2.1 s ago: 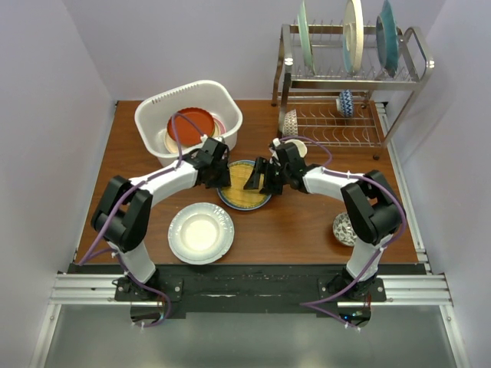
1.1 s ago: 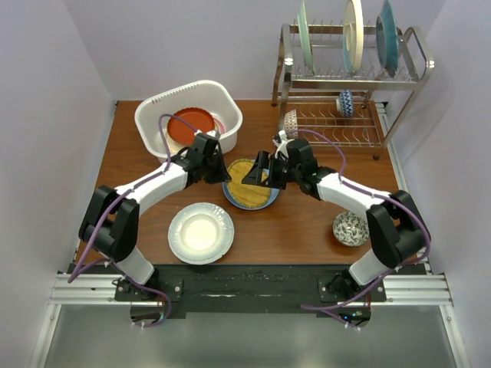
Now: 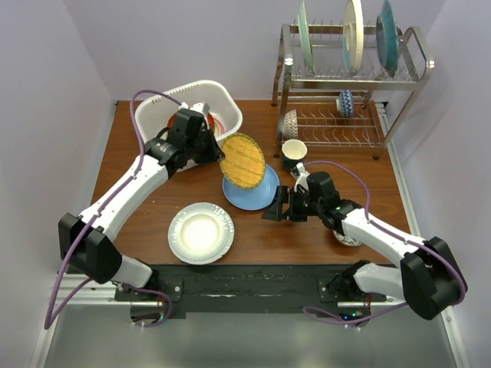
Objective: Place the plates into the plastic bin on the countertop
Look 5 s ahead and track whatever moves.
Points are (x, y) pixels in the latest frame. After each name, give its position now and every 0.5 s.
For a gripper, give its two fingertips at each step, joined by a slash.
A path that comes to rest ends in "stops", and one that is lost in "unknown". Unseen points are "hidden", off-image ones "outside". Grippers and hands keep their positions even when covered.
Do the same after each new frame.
yellow woven plate: (242, 161) (210, 132) (196, 123) (192, 120) (191, 117) (194, 119) (200, 122) (204, 122) stops
robot's left gripper: (222, 155)/(223, 155) (189, 131)/(189, 131) (176, 123)/(176, 123) (170, 121)/(170, 121) (172, 119)/(172, 119) (173, 122)/(175, 119) (167, 119)/(177, 106) (168, 106)/(181, 95) (190, 146)/(206, 139) (207, 180)/(224, 177) (219, 195)/(234, 193)
robot's right gripper: (262, 216)/(280, 216) (263, 219)/(281, 220) (263, 221)/(281, 221) (264, 223)/(282, 223) stops

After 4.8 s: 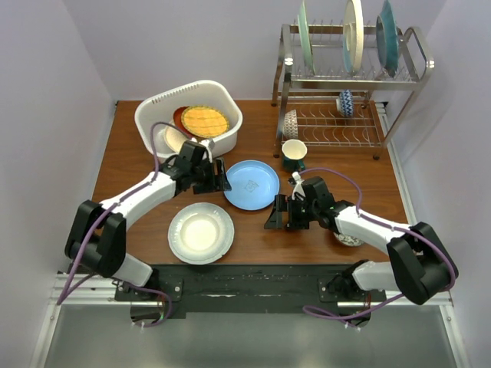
light blue plate: (251, 185) (251, 185) (256, 191) (257, 194) (254, 186) (253, 168) (253, 150) (241, 132) (224, 115) (205, 109) (199, 103)
robot's left gripper: (213, 190)/(230, 188) (221, 196)/(234, 194) (230, 199)/(231, 199) (232, 199)/(232, 199) (225, 192)/(225, 192) (226, 171)/(226, 171) (226, 153)/(226, 153) (213, 135)/(213, 135) (198, 123)/(198, 123) (178, 119)/(178, 119) (175, 115)/(175, 115)

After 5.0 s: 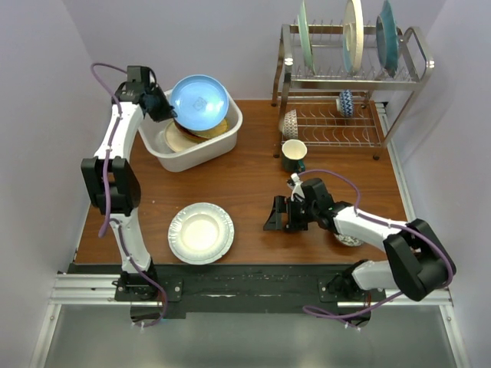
light blue plate: (199, 103) (188, 110) (205, 116) stops
robot's left gripper: (175, 115)/(175, 115) (164, 122)/(168, 119) (152, 124)/(171, 110) (146, 118)/(167, 105) (158, 173)/(177, 161) (162, 209)/(181, 197) (163, 221)/(182, 208) (162, 223)/(181, 209) (162, 223)/(181, 210) (165, 235)/(183, 222) (164, 236)/(182, 223)
robot's right gripper: (264, 228)/(282, 228) (263, 227)/(281, 227) (262, 227)/(280, 227) (262, 227)/(280, 227) (263, 228)/(281, 229) (254, 229)/(270, 230) (234, 220)/(242, 220) (224, 231)/(232, 231) (219, 233)/(227, 233) (213, 234)/(221, 234) (213, 231)/(214, 231)

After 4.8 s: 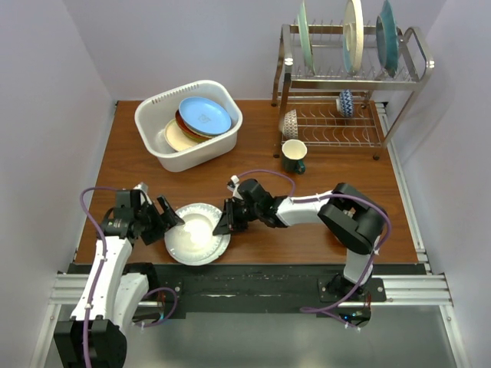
large white plate: (197, 235) (197, 235) (198, 234) (202, 233) (207, 232) (215, 229) (212, 218) (208, 206) (205, 194) (208, 176) (209, 146)
small white fluted plate: (194, 233) (201, 228) (219, 216) (241, 207) (253, 206) (256, 200) (258, 203) (261, 207) stops
robot's left gripper: (166, 235)/(183, 222) (162, 227)/(181, 214) (161, 222)/(179, 209) (165, 235)/(182, 222) (181, 240)/(187, 236) (188, 239)/(193, 236) (189, 212)/(189, 212) (186, 208)/(186, 208) (182, 188)/(182, 188) (185, 168)/(185, 168) (191, 141)/(191, 141)
robot's right gripper: (215, 234)/(216, 234) (214, 229)/(214, 229) (237, 216)/(238, 216) (263, 208)/(263, 208) (271, 210)/(272, 210) (273, 207)/(274, 207) (278, 212)/(278, 212) stops

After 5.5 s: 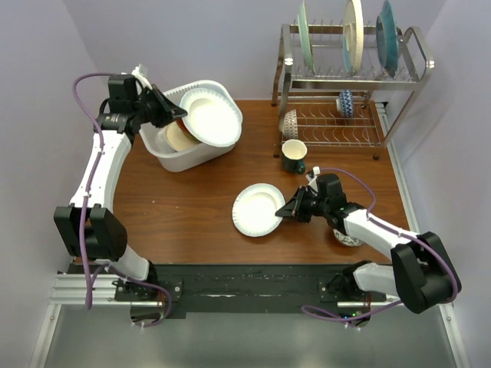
large white plate: (210, 117) (205, 105) (202, 109) (200, 112) (198, 116) (202, 115) stops
robot's left gripper: (186, 112)/(186, 112) (180, 101)/(180, 101) (184, 99)/(184, 99) (181, 113)/(181, 113) (174, 121)/(174, 120) (167, 131)/(175, 118) (157, 108)/(167, 95) (194, 148)/(208, 141) (205, 213)/(222, 206) (223, 223)/(234, 217) (237, 225)/(239, 224)

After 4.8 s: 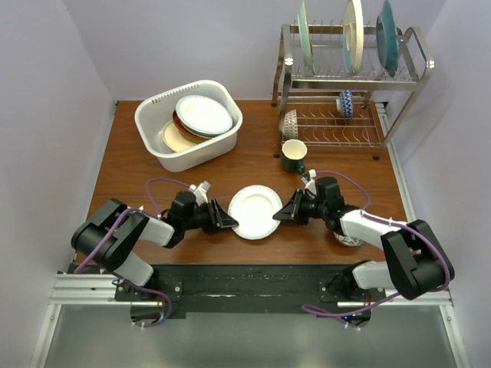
small white fluted plate: (255, 212) (260, 213) (252, 206) (246, 199) (250, 173) (247, 148) (238, 124) (230, 117) (216, 110) (207, 107) (205, 111)
robot's left gripper: (233, 225)/(238, 223) (241, 221)/(241, 221) (233, 213)/(233, 213) (229, 205)/(229, 205) (234, 181)/(234, 181) (230, 155)/(230, 155) (222, 133)/(222, 133) (213, 126)/(213, 126) (200, 119)/(200, 119) (193, 115)/(193, 115) (192, 120)/(192, 120)
robot's right gripper: (274, 217)/(274, 218) (273, 223)/(281, 227) stops

